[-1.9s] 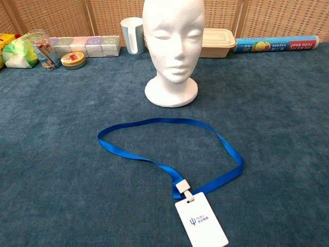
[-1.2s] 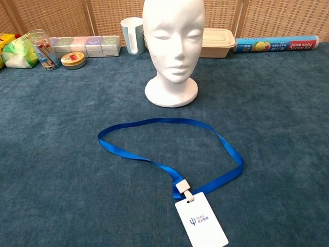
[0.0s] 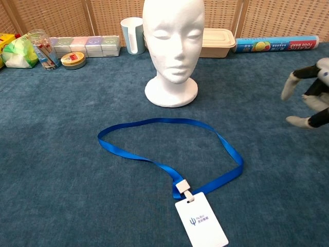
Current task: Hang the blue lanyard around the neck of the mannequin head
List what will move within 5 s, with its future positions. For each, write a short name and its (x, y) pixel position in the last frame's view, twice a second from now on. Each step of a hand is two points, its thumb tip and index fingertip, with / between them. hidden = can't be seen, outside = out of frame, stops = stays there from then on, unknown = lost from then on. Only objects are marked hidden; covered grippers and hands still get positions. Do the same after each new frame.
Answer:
right robot hand: (287, 119)/(283, 99) (251, 128)/(247, 109) (227, 134)/(223, 117) (214, 134)/(212, 118) (207, 134)/(205, 119) (212, 133)/(211, 119) (219, 131)/(218, 121) (219, 130)/(218, 124) (218, 128)/(217, 125) (215, 127)/(214, 124) (213, 126)/(212, 124)

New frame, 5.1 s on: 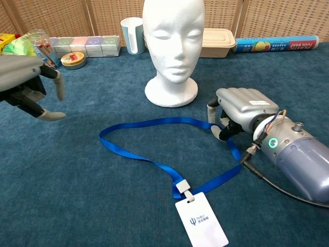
left robot hand: (64, 115)/(61, 99) (96, 125)/(90, 111) (111, 128)/(105, 118) (118, 130)/(113, 121) (118, 129)/(114, 123) (117, 127)/(114, 125) (118, 127)/(114, 126) (117, 127)/(114, 127) (116, 124)/(111, 126) (115, 123)/(109, 124) (115, 128)/(111, 124)
right robot hand: (213, 127)/(212, 124) (217, 127)/(216, 124) (220, 128)/(219, 125) (223, 129)/(222, 127) (224, 130)/(223, 127) (225, 131)/(224, 128) (225, 131)/(224, 128) (225, 131)/(224, 128) (224, 131)/(223, 128) stops

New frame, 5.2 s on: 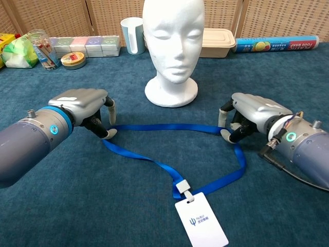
blue lanyard with badge: (182, 180) (182, 180) (182, 180) (182, 180) (182, 180) (180, 175) (175, 158) (153, 98) (139, 60) (147, 53) (157, 48)
left robot hand: (116, 131)/(113, 123) (117, 129)/(115, 126) (115, 129)/(114, 126) (112, 127)/(112, 126) (111, 128)/(112, 127) (107, 116)/(108, 115) (103, 86)/(105, 83) outside outside outside outside
right robot hand: (222, 131)/(222, 128) (224, 130)/(223, 127) (224, 130)/(223, 127) (224, 131)/(223, 129) (224, 131)/(223, 128) (222, 122)/(221, 119) (221, 91)/(220, 87) outside outside outside outside

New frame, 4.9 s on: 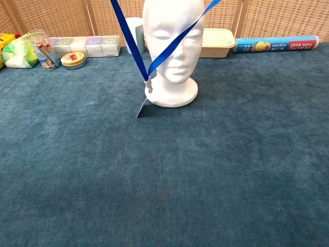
blue lanyard with badge: (154, 47) (169, 48) (182, 51) (177, 53) (173, 55) (167, 57) (165, 57) stops

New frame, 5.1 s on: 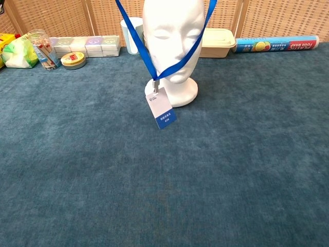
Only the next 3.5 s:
blue lanyard with badge: (163, 57) (164, 57) (163, 57) (152, 90) (153, 96) stops
robot's left hand: outside outside outside outside outside outside (4, 31) outside

